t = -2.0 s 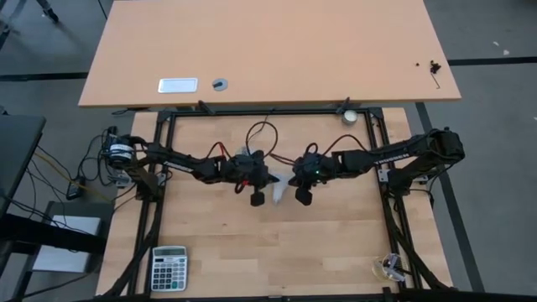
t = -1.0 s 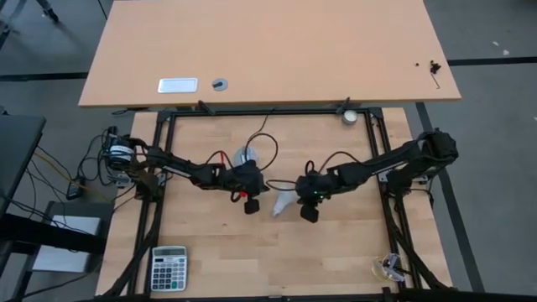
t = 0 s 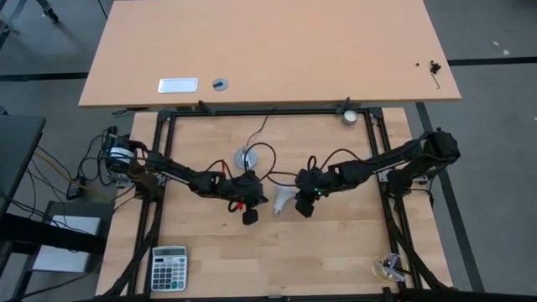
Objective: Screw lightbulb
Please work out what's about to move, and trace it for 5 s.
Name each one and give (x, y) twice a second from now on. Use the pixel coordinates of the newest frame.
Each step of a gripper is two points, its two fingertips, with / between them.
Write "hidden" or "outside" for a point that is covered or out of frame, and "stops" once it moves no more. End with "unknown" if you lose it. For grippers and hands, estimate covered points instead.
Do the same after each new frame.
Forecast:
white light bulb: (284, 195) (273, 192) (284, 188) (284, 181) (283, 176) (282, 176) (277, 176) (271, 175) (269, 176) stops
round lamp socket with cord: (246, 158) (246, 158) (246, 158) (246, 158) (246, 158) (246, 158) (246, 158) (246, 158) (246, 158) (251, 160) (257, 162)
robot's left gripper: (268, 201)/(268, 201) (274, 206)/(274, 206) (281, 202)/(281, 202) (275, 198)/(275, 198) (275, 193)/(275, 193) (268, 172)/(268, 172) (257, 151)/(257, 151) (246, 146)/(246, 146) (240, 144)/(240, 144) (247, 151)/(247, 151) (253, 160)/(253, 160)
robot's right gripper: (295, 198)/(297, 195) (287, 177)/(289, 175) (289, 194)/(294, 187) (284, 188)/(292, 180) (283, 185)/(291, 176) (282, 183)/(291, 175) (277, 187)/(286, 178) (272, 183)/(278, 173) (273, 184)/(277, 174) stops

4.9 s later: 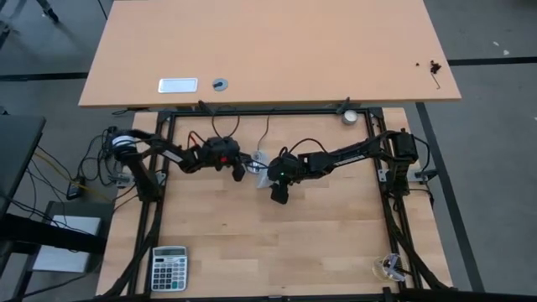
white light bulb: (268, 179) (268, 180) (265, 168) (263, 159) (262, 157) (261, 155) (261, 154) stops
robot's left gripper: (252, 159)/(252, 159) (257, 168)/(257, 168) (260, 166)/(260, 166) (265, 166)/(265, 166) (265, 165)/(265, 165) (264, 165)/(264, 165) (264, 166)/(264, 166) (264, 167)/(264, 167) (262, 160)/(262, 160) (258, 156)/(258, 156) (251, 144)/(251, 144)
robot's right gripper: (270, 186)/(273, 175) (271, 188)/(274, 178) (267, 177)/(269, 169) (266, 172)/(268, 164) (265, 170)/(267, 161) (263, 168)/(266, 159) (262, 169)/(266, 157) (263, 165)/(266, 157) (263, 165)/(265, 156) (261, 165)/(263, 156) (259, 160)/(261, 152)

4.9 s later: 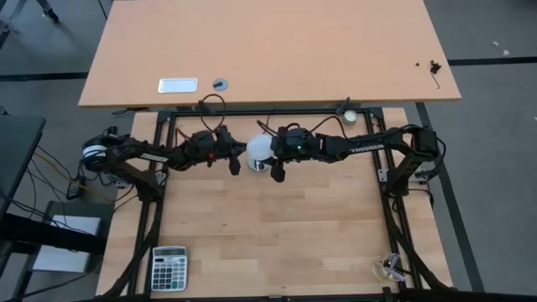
white light bulb: (261, 149) (264, 152) (267, 155) (276, 163) (277, 162) (274, 163) (271, 164) (268, 165) (271, 166) (273, 164) (275, 159)
round lamp socket with cord: (258, 161) (261, 164) (263, 166) (270, 179) stops
robot's left gripper: (252, 146)/(252, 146) (253, 144)/(253, 144) (262, 159)/(262, 159) (269, 174)/(269, 174) stops
robot's right gripper: (259, 160)/(260, 152) (262, 160)/(265, 151) (264, 166)/(265, 158) (270, 172)/(272, 164) (271, 170)/(273, 162) (268, 171)/(270, 163) (268, 172)/(270, 164) (265, 173)/(267, 165) (268, 174)/(270, 166) stops

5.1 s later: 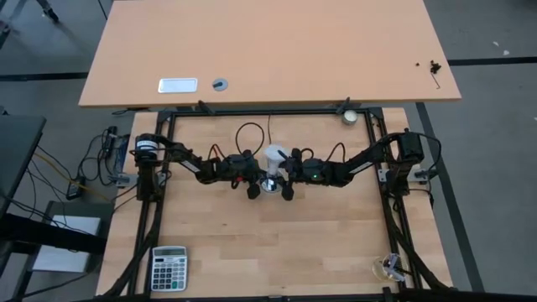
round lamp socket with cord: (271, 181) (271, 181) (270, 180) (270, 179) (271, 179) (272, 179) (273, 176) (274, 174) (274, 169) stops
robot's right gripper: (269, 178)/(273, 166) (269, 176)/(272, 167) (271, 175)/(272, 170) (271, 172)/(272, 170) (268, 171)/(270, 166) (263, 170)/(265, 164) (260, 170)/(264, 160) (260, 170)/(263, 162) (262, 168)/(264, 159) (274, 161)/(276, 153) (271, 158)/(273, 151)

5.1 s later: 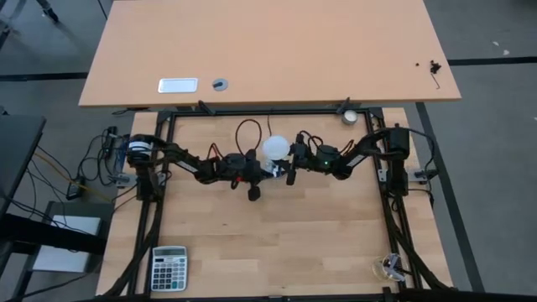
robot's left gripper: (273, 175)/(273, 175) (274, 175)/(274, 175) (274, 169)/(274, 169) (274, 144)/(274, 144) (279, 145)/(279, 145) (278, 146)/(278, 146) (278, 148)/(278, 148) (279, 148)/(279, 148) (278, 147)/(278, 147) (274, 145)/(274, 145) (269, 143)/(269, 143)
robot's right gripper: (271, 157)/(273, 149) (268, 159)/(271, 151) (269, 160)/(271, 153) (269, 161)/(271, 153) (273, 163)/(275, 154) (277, 163)/(280, 153) (286, 162)/(289, 153) (283, 148)/(284, 148) stops

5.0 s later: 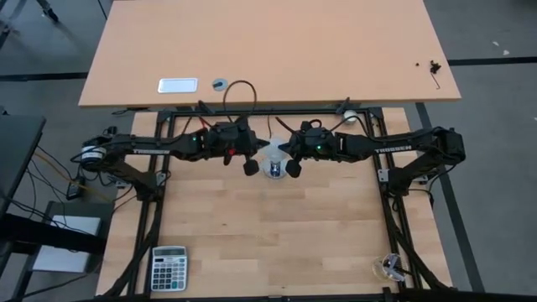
robot's left gripper: (269, 143)/(269, 143) (269, 160)/(269, 160) (272, 155)/(272, 155) (272, 149)/(272, 149) (273, 150)/(273, 150) (272, 150)/(272, 150) (271, 146)/(271, 146) stops
robot's right gripper: (280, 150)/(280, 149) (279, 150)/(279, 149) (278, 151)/(278, 150) (278, 150)/(278, 150) (281, 146)/(282, 146) (283, 141)/(284, 140) (285, 147)/(285, 146) (283, 145)/(283, 145) (286, 138)/(286, 138) (285, 151)/(285, 150) (289, 146)/(289, 146)

